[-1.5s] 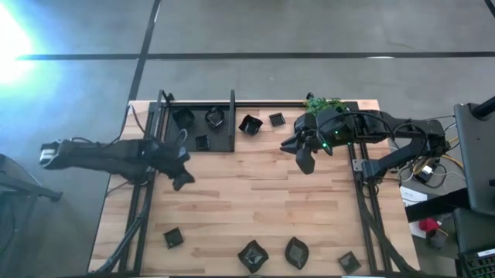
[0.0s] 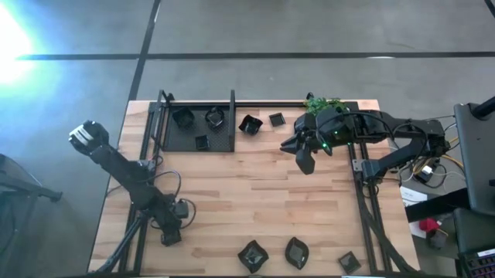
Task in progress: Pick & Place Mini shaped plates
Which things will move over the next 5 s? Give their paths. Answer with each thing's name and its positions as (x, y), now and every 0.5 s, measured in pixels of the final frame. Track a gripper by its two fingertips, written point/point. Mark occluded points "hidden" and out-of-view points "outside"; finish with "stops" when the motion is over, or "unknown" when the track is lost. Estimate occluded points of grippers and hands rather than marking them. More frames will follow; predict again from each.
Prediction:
small black square dish: (173, 238) (173, 238) (173, 238) (175, 240) (192, 215) (195, 169) (196, 145) (197, 143) (198, 143) stops
robot's left gripper: (175, 227)/(176, 230) (175, 232)/(175, 236) (175, 233)/(175, 235) (174, 238)/(174, 238) (196, 209)/(196, 209) (196, 160)/(196, 160) (189, 143)/(189, 143) (193, 140)/(193, 140) stops

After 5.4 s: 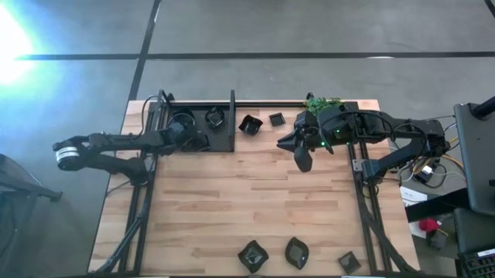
robot's left gripper: (196, 141)/(196, 141) (194, 140)/(196, 139) (201, 132)/(203, 133) (217, 153)/(217, 155) (220, 192)/(220, 196) (236, 219)/(236, 223) (247, 243)/(247, 246) (248, 242)/(248, 245) (251, 242)/(252, 245) (250, 241)/(251, 244) (249, 246)/(250, 247)
robot's right gripper: (277, 145)/(278, 143) (277, 145)/(278, 143) (278, 145)/(279, 142) (285, 157)/(285, 154) (287, 164)/(287, 161) (290, 169)/(289, 166) (295, 180)/(294, 177) stops

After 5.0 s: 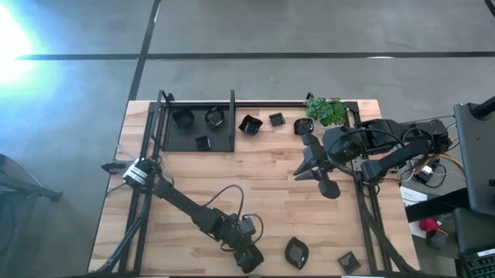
black wavy square bowl: (249, 258) (244, 254) (230, 218) (208, 155) (192, 131) (182, 116) stops
robot's left gripper: (249, 246)/(250, 247) (245, 241)/(245, 241) (229, 204)/(229, 204) (204, 146)/(204, 146) (185, 114)/(185, 114) (179, 108)/(179, 108) (183, 104)/(183, 104) (184, 106)/(184, 106) (182, 106)/(182, 106) stops
robot's right gripper: (295, 180)/(294, 177) (295, 180)/(294, 176) (295, 179)/(294, 176) (294, 178)/(293, 175) (286, 166)/(285, 162) (283, 154)/(282, 151) (282, 152)/(282, 148) (282, 151)/(282, 148) (281, 150)/(281, 147) stops

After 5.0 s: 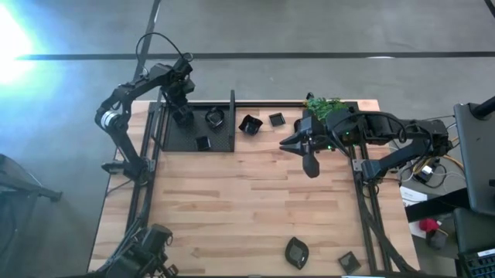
robot's left gripper: (180, 104)/(181, 106) (181, 87)/(183, 89) (192, 96)/(193, 98) (205, 140)/(206, 143) (213, 156)/(213, 159) (213, 158)/(213, 161) (212, 164)/(211, 167) (211, 170)/(210, 172) (213, 175)/(213, 177) (216, 173)/(216, 176) (216, 170)/(216, 173)
robot's right gripper: (280, 148)/(280, 144) (280, 140)/(281, 137) (288, 148)/(289, 145) (308, 180)/(308, 178) (316, 203)/(317, 201) (309, 225)/(311, 224) (298, 243)/(300, 241) stops

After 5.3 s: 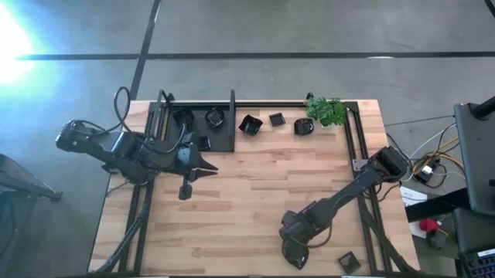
black leaf-shaped dish: (297, 253) (296, 256) (292, 256) (280, 239) (258, 208) (244, 190) (242, 193) stops
robot's right gripper: (299, 243)/(300, 241) (294, 247)/(296, 244) (294, 247)/(294, 247) (283, 233)/(283, 233) (259, 197)/(259, 197) (246, 184)/(246, 184) (243, 189)/(243, 189) (243, 188)/(243, 188) (240, 187)/(242, 185) (246, 174)/(248, 171) (266, 175)/(266, 172)

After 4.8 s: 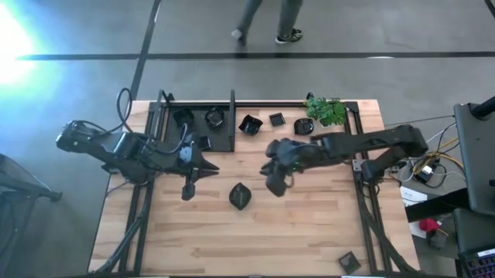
black leaf-shaped dish: (241, 196) (241, 196) (241, 196) (241, 196) (241, 196) (241, 197) (242, 198) (239, 194) (228, 170) (217, 146) (211, 128)
robot's left gripper: (218, 170)/(218, 173) (223, 174)/(223, 179) (231, 188)/(231, 193) (234, 189)/(237, 192) (235, 183)/(238, 185) (237, 186)/(240, 188) (239, 190)/(239, 190) (236, 183)/(236, 183) (216, 159)/(216, 159) (209, 137)/(209, 137) (201, 118)/(201, 118)
robot's right gripper: (260, 172)/(261, 169) (270, 178)/(271, 175) (281, 180)/(281, 176) (285, 179)/(285, 175) stops

